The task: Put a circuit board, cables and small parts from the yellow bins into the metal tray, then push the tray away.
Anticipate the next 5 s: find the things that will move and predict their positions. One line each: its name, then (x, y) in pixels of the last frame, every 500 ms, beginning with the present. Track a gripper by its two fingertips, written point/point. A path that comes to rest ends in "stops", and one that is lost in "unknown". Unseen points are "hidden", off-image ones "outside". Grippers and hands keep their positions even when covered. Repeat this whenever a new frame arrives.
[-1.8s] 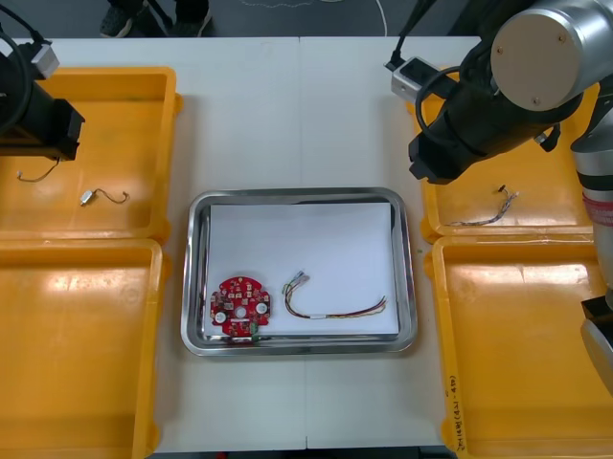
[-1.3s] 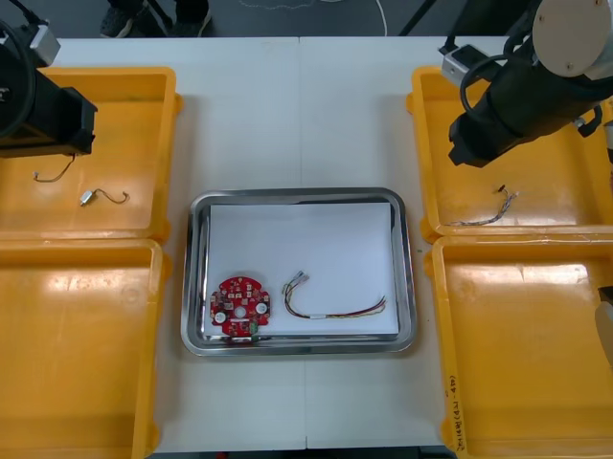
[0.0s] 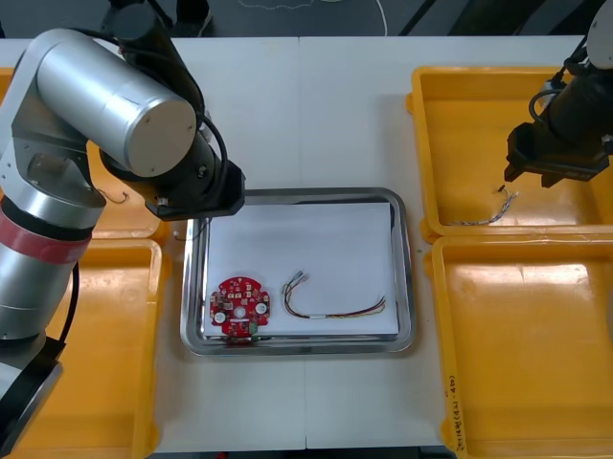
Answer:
small silver motor with wire: (196, 219) (217, 235) (229, 245) stops
twisted black and white cable: (490, 210) (490, 210) (490, 210) (490, 210) (494, 210) (501, 208) (509, 206) (502, 208) (498, 206) (504, 200) (511, 193)
left gripper: (201, 208)/(213, 207) (224, 223)/(235, 223) (237, 233)/(248, 233) (235, 234)/(247, 234) (220, 223)/(237, 222) (185, 193)/(213, 190) (151, 164)/(189, 158) (92, 155)/(134, 146) (61, 162)/(102, 155) (60, 172)/(98, 168) (60, 181)/(95, 182)
right gripper: (508, 180)/(546, 186) (505, 184)/(542, 192) (502, 189)/(537, 199) (499, 194)/(533, 205) (498, 199)/(527, 210) (499, 204)/(519, 212) (500, 209)/(511, 214) (503, 207)/(510, 211) (509, 199)/(516, 203) (515, 190)/(523, 194) (521, 181)/(531, 185)

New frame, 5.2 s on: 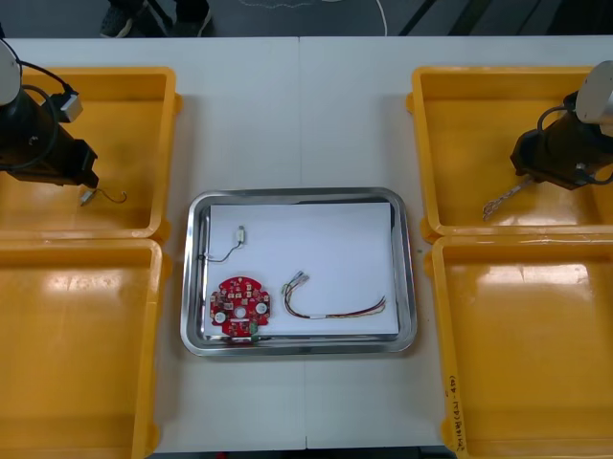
small silver motor with wire: (102, 197) (102, 197) (103, 194) (99, 188) (90, 172) (75, 144) (104, 138) (158, 155) (216, 177) (255, 200) (265, 219)
twisted black and white cable: (513, 190) (513, 190) (513, 190) (513, 190) (513, 190) (508, 188) (503, 188) (502, 180) (501, 169) (498, 156) (473, 150)
left gripper: (59, 185)/(94, 187) (69, 199)/(99, 202) (81, 201)/(102, 202) (81, 196)/(92, 199) (70, 180)/(82, 183) (52, 157)/(65, 159) (81, 152)/(93, 154) (136, 169)/(148, 170) (195, 191)/(207, 192) (236, 213)/(247, 214) (248, 230)/(259, 231)
right gripper: (524, 177)/(533, 182) (511, 177)/(542, 190) (506, 181)/(534, 201) (494, 182)/(522, 203) (490, 183)/(517, 203) (494, 188)/(509, 199) (498, 190)/(505, 195) (499, 181)/(506, 186) (500, 170)/(508, 174) (498, 157)/(506, 161) (474, 151)/(481, 155)

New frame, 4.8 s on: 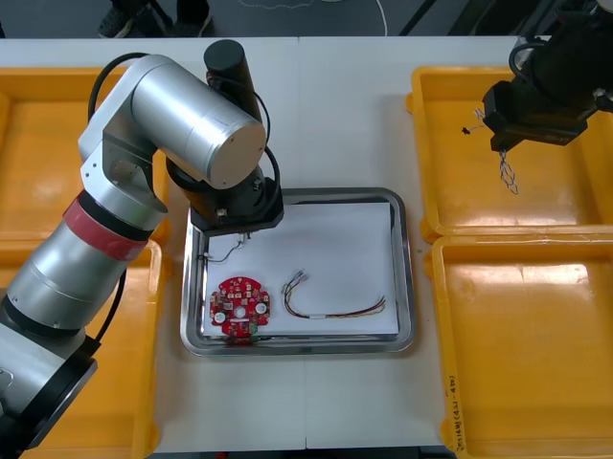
small silver motor with wire: (262, 215) (271, 225) (272, 232) stops
twisted black and white cable: (494, 146) (442, 156) (410, 184) (379, 201) (355, 215) (331, 227) (324, 241) (325, 250) stops
left gripper: (243, 228)/(255, 229) (254, 234)/(264, 235) (254, 240)/(266, 241) (232, 221)/(262, 220) (193, 179)/(234, 174) (127, 162)/(170, 151) (57, 162)/(101, 158) (11, 166)/(57, 160) (7, 195)/(37, 188) (2, 223)/(17, 215) (0, 242)/(5, 236)
right gripper: (494, 147)/(502, 151) (443, 158)/(450, 161) (406, 189)/(413, 193) (375, 213)/(381, 218) (351, 228)/(357, 233) (329, 237)/(335, 242) (324, 250)/(329, 255) (321, 242)/(330, 263) (342, 246)/(356, 265) (363, 249)/(382, 268) (406, 256)/(429, 274)

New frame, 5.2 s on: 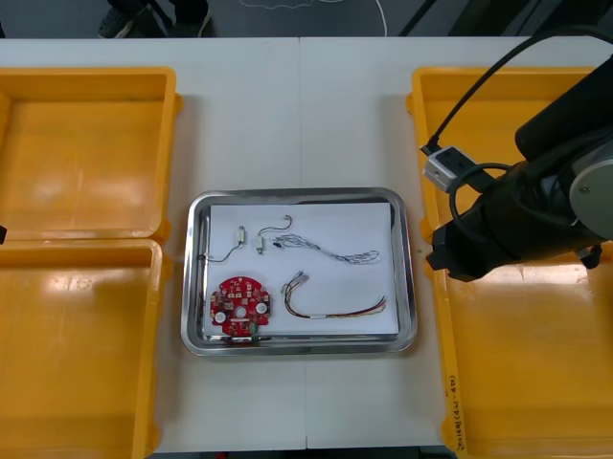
small silver motor with wire: (228, 246) (228, 246) (228, 246) (228, 246) (228, 246) (228, 246) (228, 246) (228, 246) (228, 246) (223, 252) (218, 257)
right gripper: (428, 259)/(453, 278) (485, 273)/(516, 290) (453, 313)/(487, 338) (399, 322)/(415, 355) (350, 321)/(356, 358) (317, 327)/(320, 364) (298, 336)/(300, 371) (288, 336)/(290, 369) (285, 337)/(287, 366) (285, 346)/(287, 362) (285, 352)/(286, 359)

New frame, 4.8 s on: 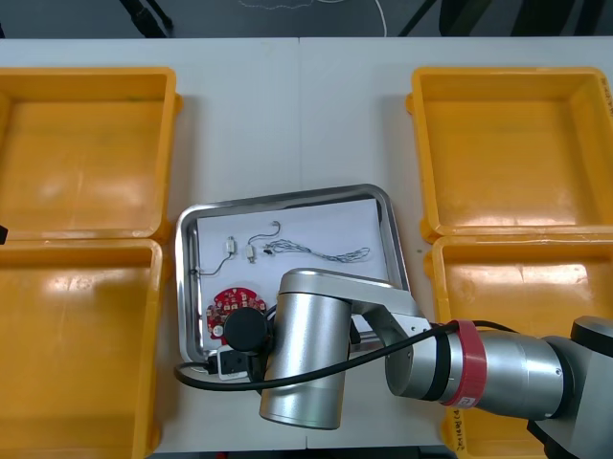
small silver motor with wire: (218, 258) (218, 256) (235, 228) (231, 201) (236, 173) (231, 149) (233, 128) (238, 108) (242, 91) (234, 86) (236, 84)
small silver motor with wire: (261, 241) (262, 238) (278, 214) (274, 190) (277, 165) (272, 141) (273, 121) (276, 102) (281, 85) (272, 79) (274, 77)
twisted black and white cable: (315, 251) (316, 250) (331, 228) (327, 206) (327, 182) (321, 158) (321, 137) (323, 118) (326, 101) (318, 95) (319, 93)
metal tray lined with white paper: (293, 277) (294, 274) (306, 250) (300, 224) (301, 196) (293, 171) (293, 151) (295, 131) (299, 113) (290, 105) (292, 102)
red circuit board: (238, 320) (239, 317) (249, 286) (241, 256) (244, 227) (238, 200) (239, 177) (242, 154) (246, 136) (239, 131) (242, 130)
red, yellow and black cable: hidden hidden (335, 277) hidden (328, 220) (321, 200) (320, 178) (321, 157) (324, 140) hidden hidden
right gripper: (285, 353)/(286, 360) (285, 351)/(286, 358) (288, 322)/(289, 329) (282, 291)/(283, 297) (279, 260)/(279, 266) (273, 231)/(273, 238) (273, 209)/(273, 216) (275, 188)/(275, 195) (279, 169)/(279, 176) (280, 163)/(280, 171) (283, 153)/(282, 179)

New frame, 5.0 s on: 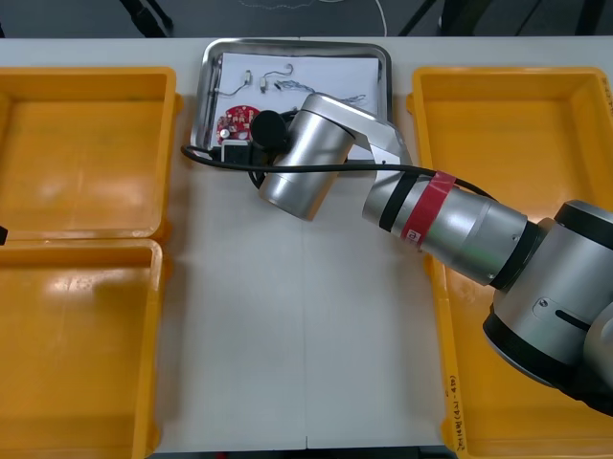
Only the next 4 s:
right gripper: (283, 153)/(282, 179) (282, 150)/(281, 178) (294, 159)/(292, 189) (318, 197)/(323, 226) (341, 236)/(354, 262) (375, 269)/(394, 293) (449, 278)/(465, 298) (495, 285)/(513, 303) (506, 287)/(526, 305)

